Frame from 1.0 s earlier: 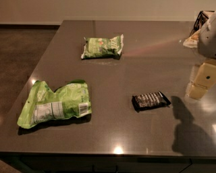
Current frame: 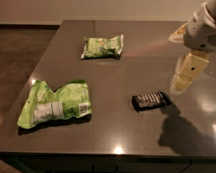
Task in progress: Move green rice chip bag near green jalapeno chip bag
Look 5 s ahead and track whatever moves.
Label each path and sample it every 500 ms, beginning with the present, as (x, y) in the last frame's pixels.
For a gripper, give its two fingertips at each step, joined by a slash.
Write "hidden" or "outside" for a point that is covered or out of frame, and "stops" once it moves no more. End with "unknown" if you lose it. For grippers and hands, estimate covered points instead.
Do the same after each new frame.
green rice chip bag: (55, 104) (55, 104) (55, 104) (55, 104) (55, 104) (55, 104) (55, 104) (56, 99) (61, 90) (73, 75) (87, 60)
robot gripper: (174, 92)/(170, 39) (145, 90)/(141, 38) (116, 94)/(111, 42) (103, 103)/(100, 53) (90, 112)/(88, 65) (80, 119)/(79, 75) (76, 120)/(74, 80) (76, 112)/(76, 94) (79, 101)/(79, 91) (89, 87)/(89, 78) (99, 73)/(100, 65)

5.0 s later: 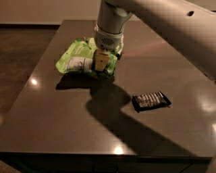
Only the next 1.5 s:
green rice chip bag: (87, 60) (97, 56) (108, 52) (115, 49)
robot gripper: (99, 73)/(100, 65) (108, 68)/(108, 61) (117, 64)/(117, 58) (123, 61)/(123, 55)

